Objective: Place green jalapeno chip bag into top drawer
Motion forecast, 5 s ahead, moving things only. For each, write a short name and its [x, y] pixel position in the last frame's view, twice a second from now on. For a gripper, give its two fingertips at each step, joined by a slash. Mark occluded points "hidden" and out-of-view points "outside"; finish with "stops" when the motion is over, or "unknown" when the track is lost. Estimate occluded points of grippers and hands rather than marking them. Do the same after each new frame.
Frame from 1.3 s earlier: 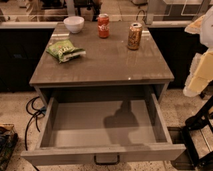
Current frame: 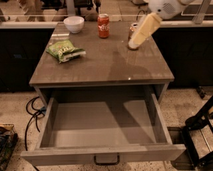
robot gripper with yellow fingers: [132, 47]/[130, 43] [114, 48]/[113, 44] [107, 48]/[105, 45] [100, 48]/[99, 45] [86, 49]/[85, 45] [71, 50]/[72, 46] [60, 53]/[62, 48] [56, 57]/[58, 50] [56, 59]/[58, 52] [58, 58]/[59, 53] [59, 57]/[60, 53]

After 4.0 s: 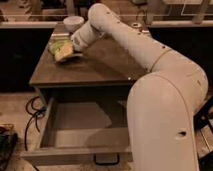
green jalapeno chip bag: [63, 51] [63, 51] [62, 50] [61, 48] [62, 39] [64, 37] [70, 43] [76, 60] [79, 78] [81, 92] [80, 92]
robot gripper with yellow fingers: [56, 59]/[58, 52] [58, 58]/[59, 53] [59, 57]/[60, 53] [60, 54]/[60, 51] [61, 46]/[61, 43] [64, 45]/[64, 42] [70, 52]/[70, 50] [76, 70]/[76, 67] [79, 88]/[79, 85] [81, 100]/[80, 98] [80, 101]/[80, 98]

